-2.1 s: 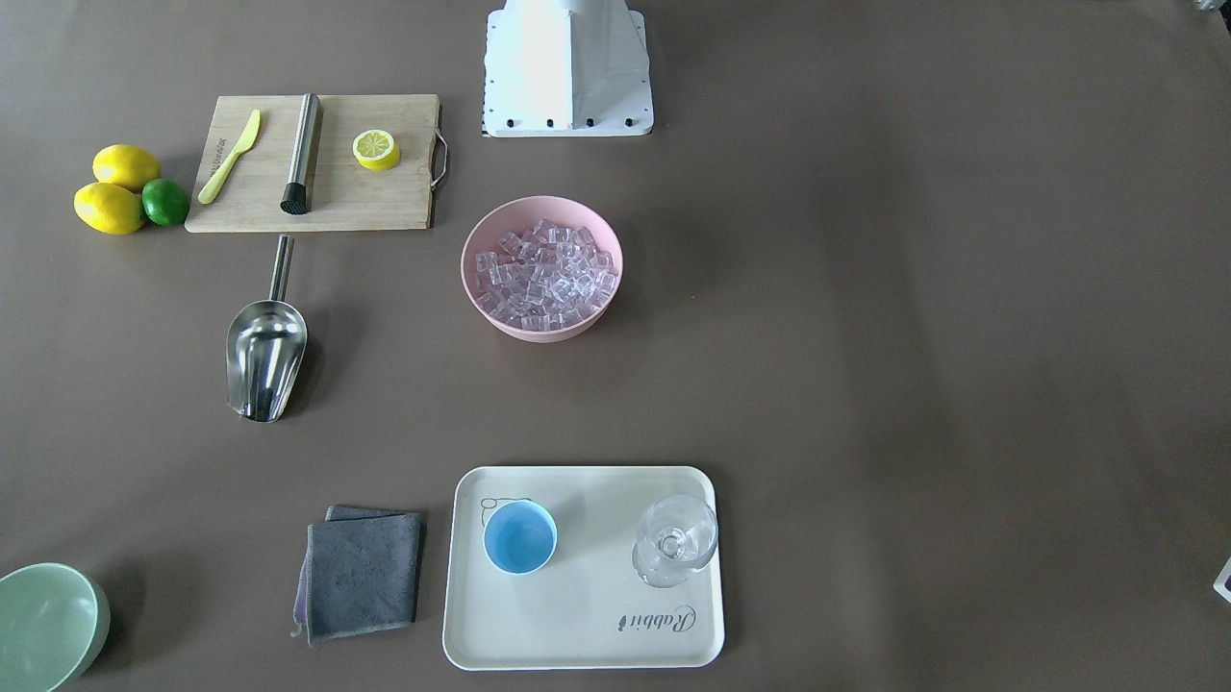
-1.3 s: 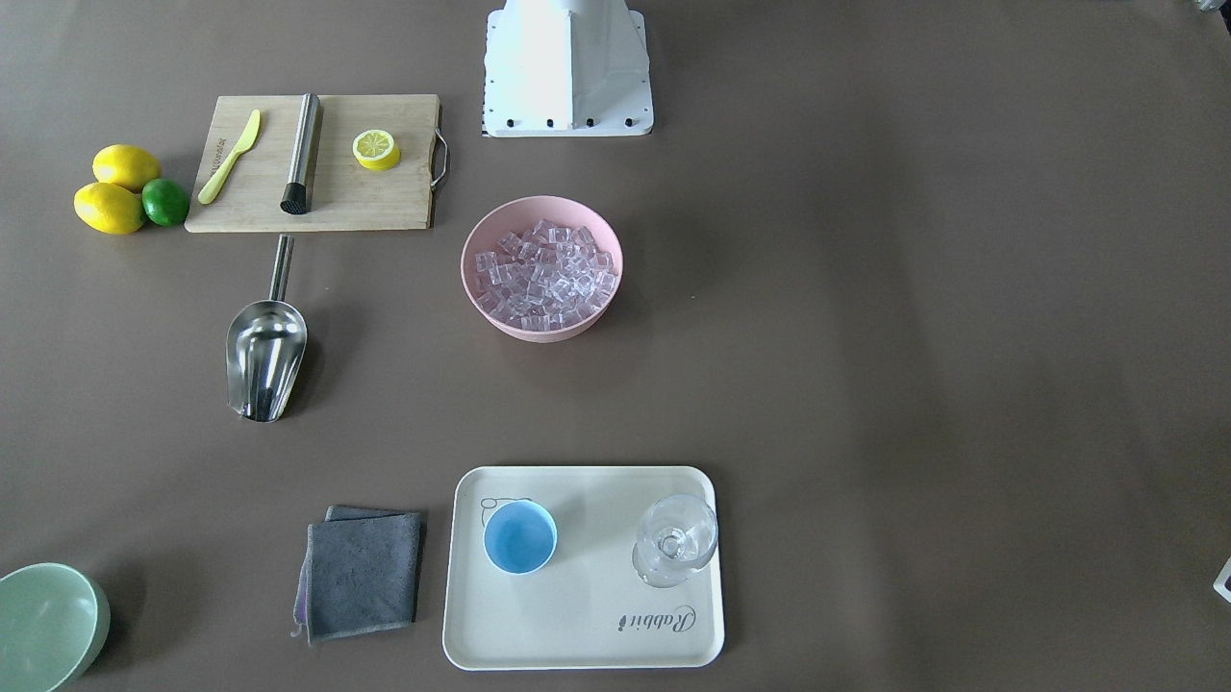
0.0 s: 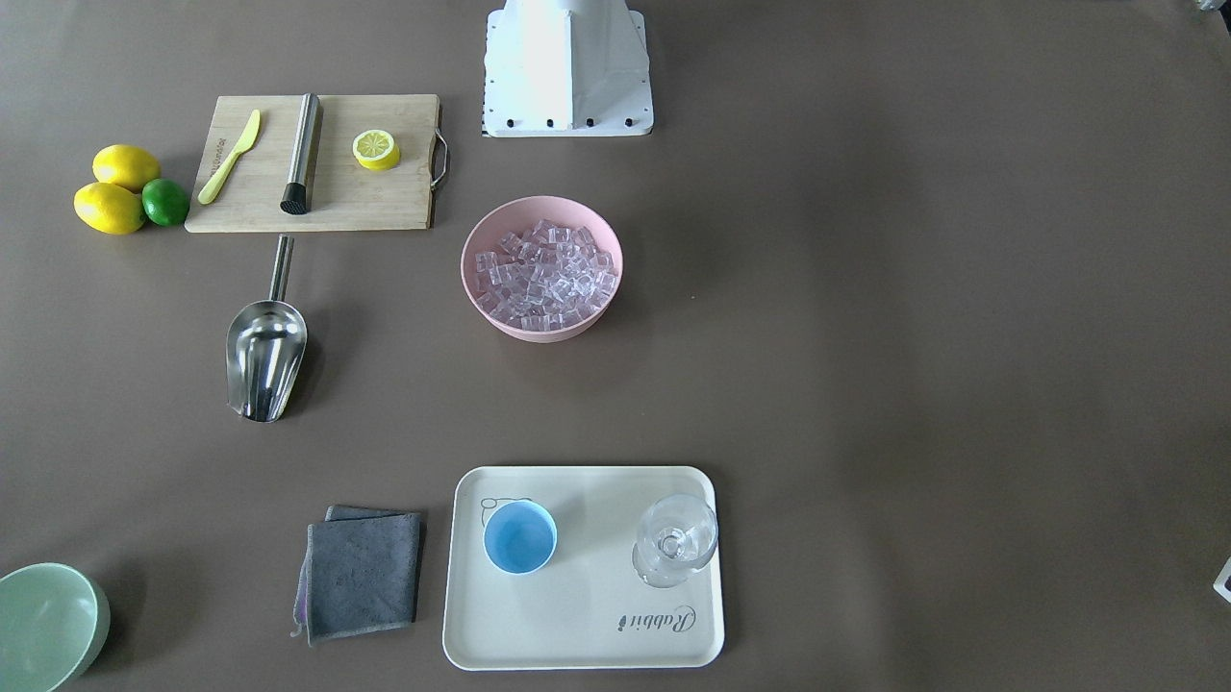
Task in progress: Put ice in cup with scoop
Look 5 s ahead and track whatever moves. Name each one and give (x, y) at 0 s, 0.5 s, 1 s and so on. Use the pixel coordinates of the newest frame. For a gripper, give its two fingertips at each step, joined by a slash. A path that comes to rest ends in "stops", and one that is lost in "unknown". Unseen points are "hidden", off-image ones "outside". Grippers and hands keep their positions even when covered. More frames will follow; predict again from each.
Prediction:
metal ice scoop: (267, 346) (267, 346) (267, 346) (267, 346) (267, 346) (267, 346) (265, 343) (260, 336) (255, 329) (222, 328) (181, 329)
robot's left gripper: outside outside/(1169, 221) (1110, 294)/(1045, 247) (969, 306)/(918, 249) (812, 287)/(784, 231) (718, 268)/(706, 215) (691, 283)/(683, 230) (689, 297)/(680, 244) (683, 304)/(676, 251) (674, 308)/(668, 254) (667, 312)/(661, 258)
robot's right gripper: outside (81, 265)/outside (223, 259)/(147, 253) (297, 254)/(226, 250) (313, 274)/(246, 270) (316, 269)/(258, 264) (299, 265)/(273, 263) (299, 264)/(275, 262) (297, 254)/(281, 253) (219, 245)/(201, 248) (163, 245)/(144, 252)

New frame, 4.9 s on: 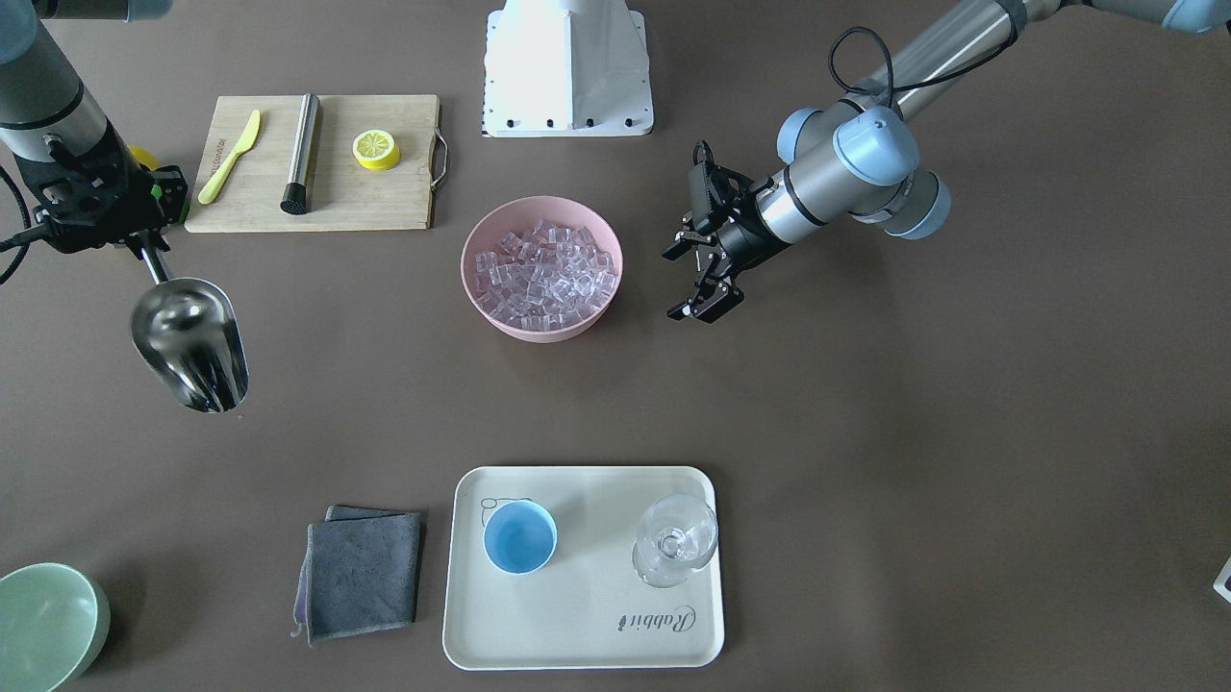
metal ice scoop: (183, 331) (168, 316) (154, 300) (164, 281) (224, 254) (284, 226) (332, 211) (381, 207) (444, 195) (462, 200) (469, 201)
robot's right gripper: (166, 247)/(147, 253) (118, 226)/(100, 236) (52, 228)/(35, 240) (47, 199)/(31, 214) (95, 146)/(83, 161) (152, 143)/(139, 157) (258, 148)/(247, 162) (318, 125)/(309, 139) (358, 113)/(348, 127) (389, 120)/(379, 132) (414, 113)/(403, 124)

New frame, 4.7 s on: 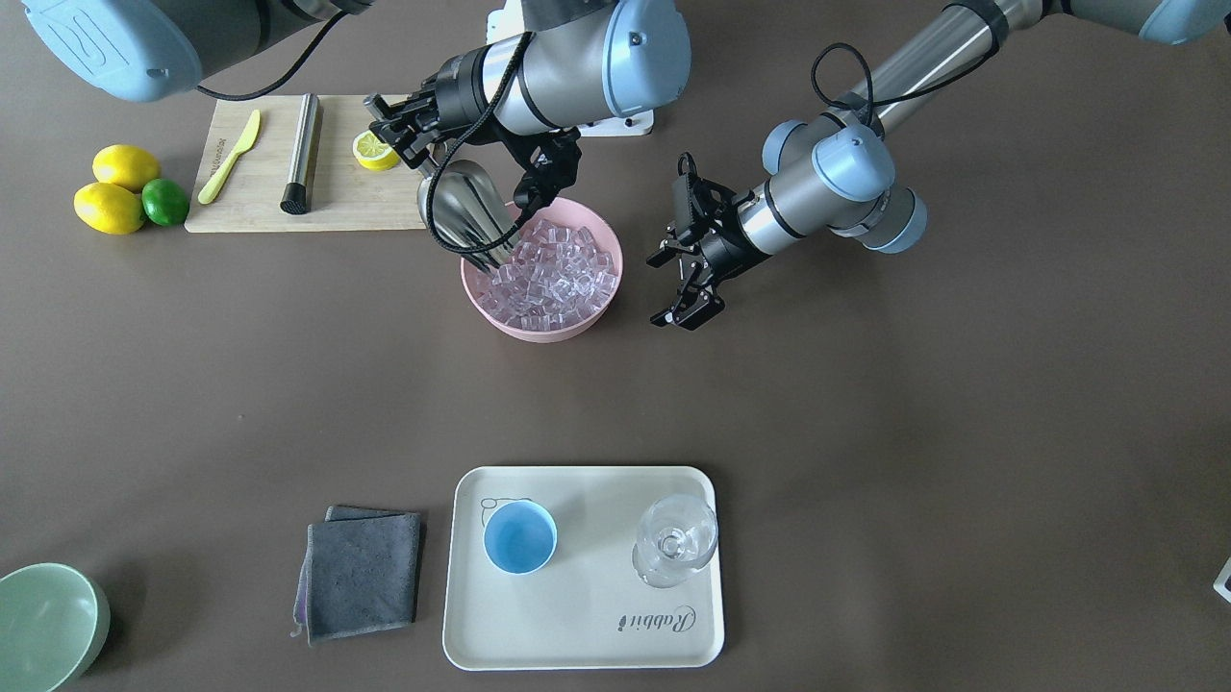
metal ice scoop: (462, 204) (473, 200) (484, 196) (495, 204) (498, 215) (494, 222) (494, 229) (498, 235) stops
robot's right gripper: (396, 119)/(385, 131) (421, 109)/(411, 120) (431, 104)/(421, 115) (437, 122)/(428, 133) (447, 146)/(438, 157) (430, 161)/(422, 172) (414, 172)/(406, 183) (422, 188)/(414, 199) (407, 203)/(400, 214) stops

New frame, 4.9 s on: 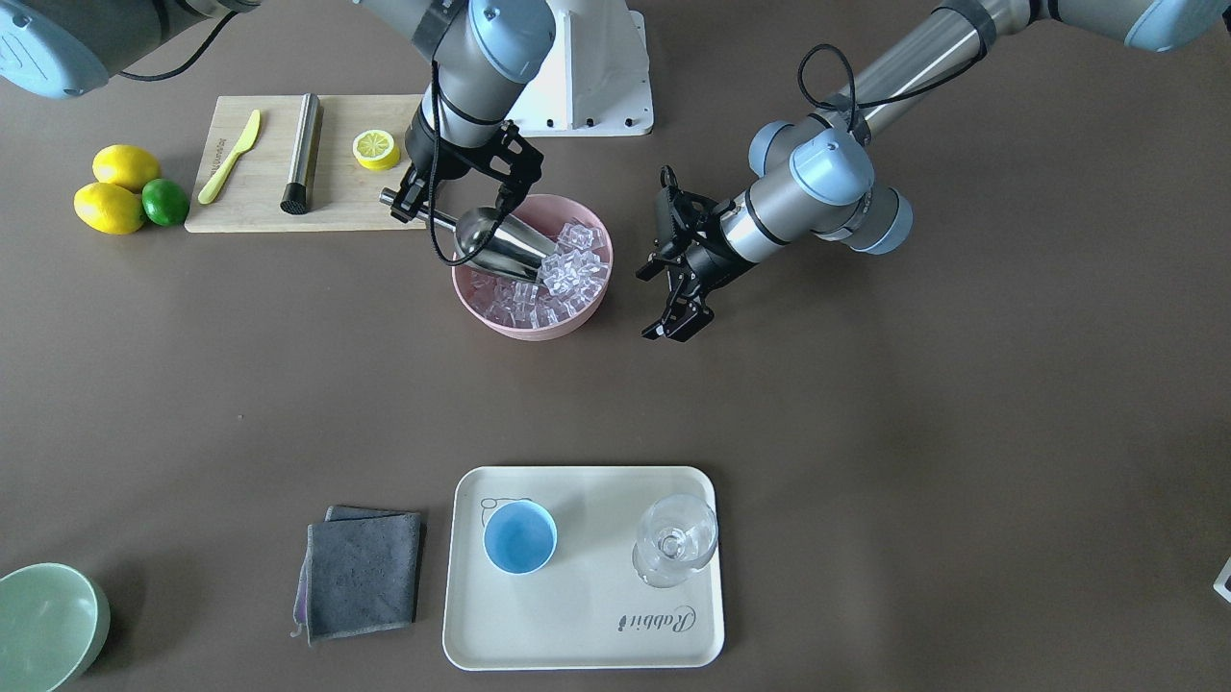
metal ice scoop: (492, 240) (494, 244) (497, 248) (501, 249) (506, 248) (512, 242) (516, 238) (505, 254) (494, 270) (474, 293) (421, 348)
portion of clear ice cubes: (562, 269) (564, 267) (565, 265) (557, 261) (552, 256) (550, 250) (547, 246) (536, 263) (526, 280) (506, 306) (448, 366)
robot's right gripper: (408, 206)/(401, 217) (414, 218)/(408, 229) (414, 224)/(408, 235) (417, 230)/(411, 242) (421, 232)/(415, 244) (426, 229)/(420, 241) (430, 218)/(425, 230) (423, 210)/(418, 222) (418, 219)/(411, 231) (392, 253)/(384, 266) (359, 285)/(346, 298)

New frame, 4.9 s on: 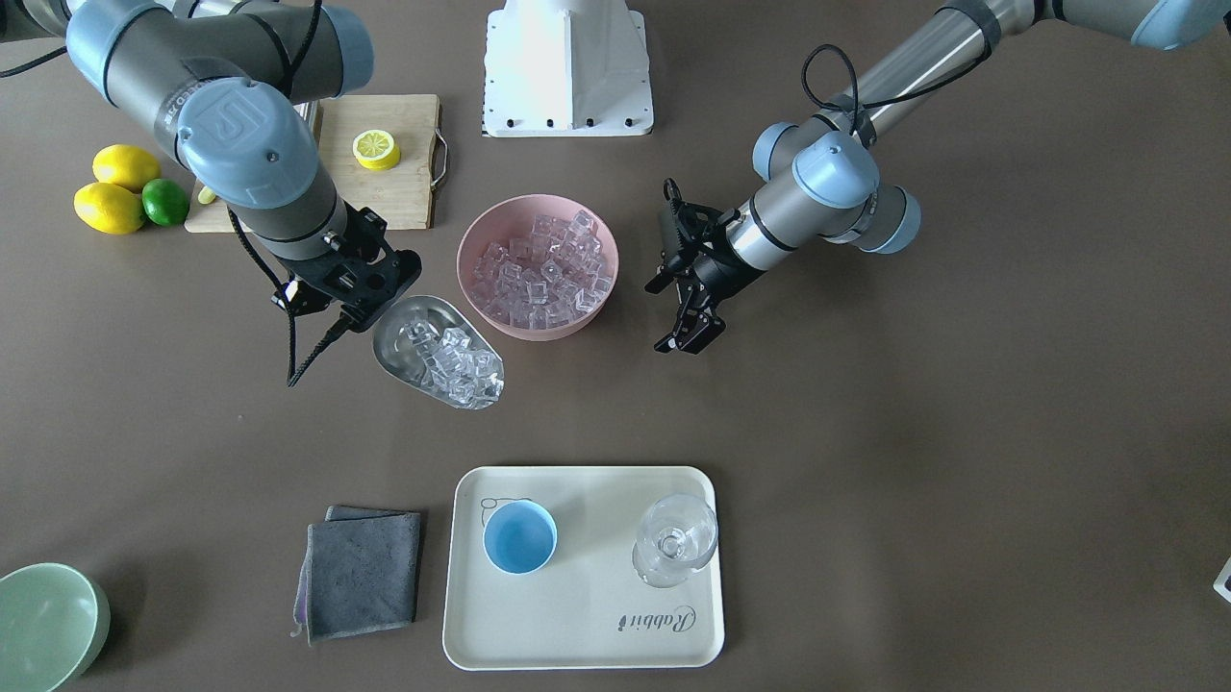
metal ice scoop: (425, 344) (394, 380) (397, 410) (444, 433) (472, 462) (483, 471) (492, 450) (518, 426) (525, 412) (509, 420) (511, 419)
portion of clear ice cubes: (452, 361) (414, 403) (412, 434) (456, 454) (480, 485) (489, 495) (497, 475) (521, 451) (531, 438) (511, 445) (513, 444)
robot's right gripper: (360, 282)/(348, 295) (355, 306)/(340, 315) (351, 316)/(335, 324) (425, 338)/(407, 346) (475, 360)/(455, 365) (473, 339)/(453, 342) (491, 316)/(472, 318) (524, 297)/(504, 298) (531, 287)/(512, 288) (513, 295)/(494, 297) (510, 296)/(491, 297)

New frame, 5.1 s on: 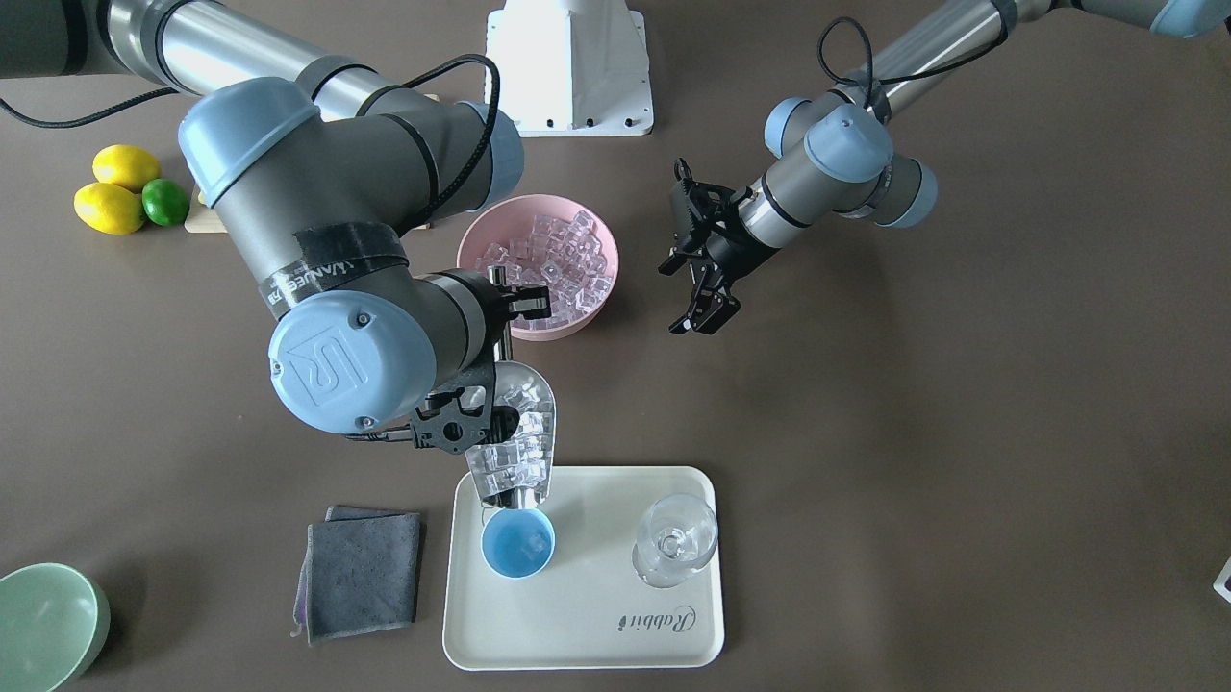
metal ice scoop: (512, 419) (519, 426) (521, 429) (515, 424) (512, 423) (510, 423) (508, 423) (506, 421) (504, 420) (493, 420) (477, 420)
portion of clear ice cubes: (514, 444) (523, 454) (527, 458) (522, 454) (518, 462) (514, 472) (510, 483) (512, 513) (515, 546) stops

